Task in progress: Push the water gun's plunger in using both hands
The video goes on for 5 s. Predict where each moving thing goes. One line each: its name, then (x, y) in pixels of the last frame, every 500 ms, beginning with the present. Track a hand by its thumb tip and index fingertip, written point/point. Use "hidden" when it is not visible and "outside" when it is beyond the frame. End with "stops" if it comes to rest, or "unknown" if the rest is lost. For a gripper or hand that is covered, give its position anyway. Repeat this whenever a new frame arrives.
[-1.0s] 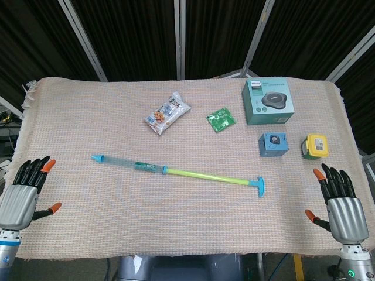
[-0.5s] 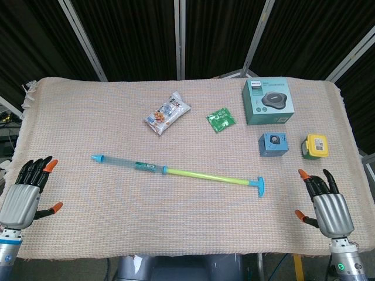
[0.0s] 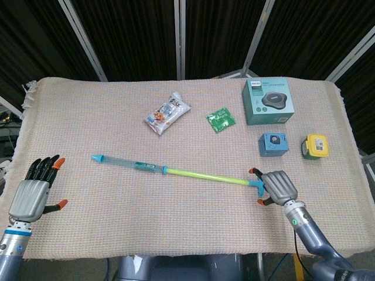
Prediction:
left hand: (67, 201)/(64, 159) (66, 200)/(63, 159) (67, 200)/(65, 158) (71, 198)/(71, 157) (90, 187)/(97, 150) (114, 176)/(124, 150) (122, 173)/(129, 154) (125, 173)/(130, 157) (128, 171)/(131, 159) (129, 168)/(131, 159) (144, 170)/(145, 162)
right hand: (258, 201)/(250, 172) (243, 193)/(238, 175) (242, 190)/(239, 177) (241, 187)/(241, 179) (242, 185)/(242, 178) (245, 183)/(245, 177) (247, 183)/(246, 176) (248, 182)/(247, 176) (248, 181)/(248, 175) (247, 180)/(247, 174) (235, 180)/(234, 174)

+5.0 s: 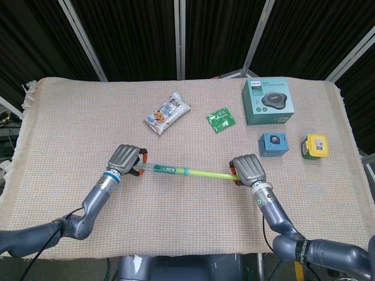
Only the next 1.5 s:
left hand: (144, 170)/(145, 162) (160, 176)/(161, 167) (164, 177)/(166, 169) (153, 177)/(157, 147)
right hand: (235, 180)/(234, 174) (219, 180)/(218, 174) (213, 181)/(212, 174) (230, 180)/(222, 151)

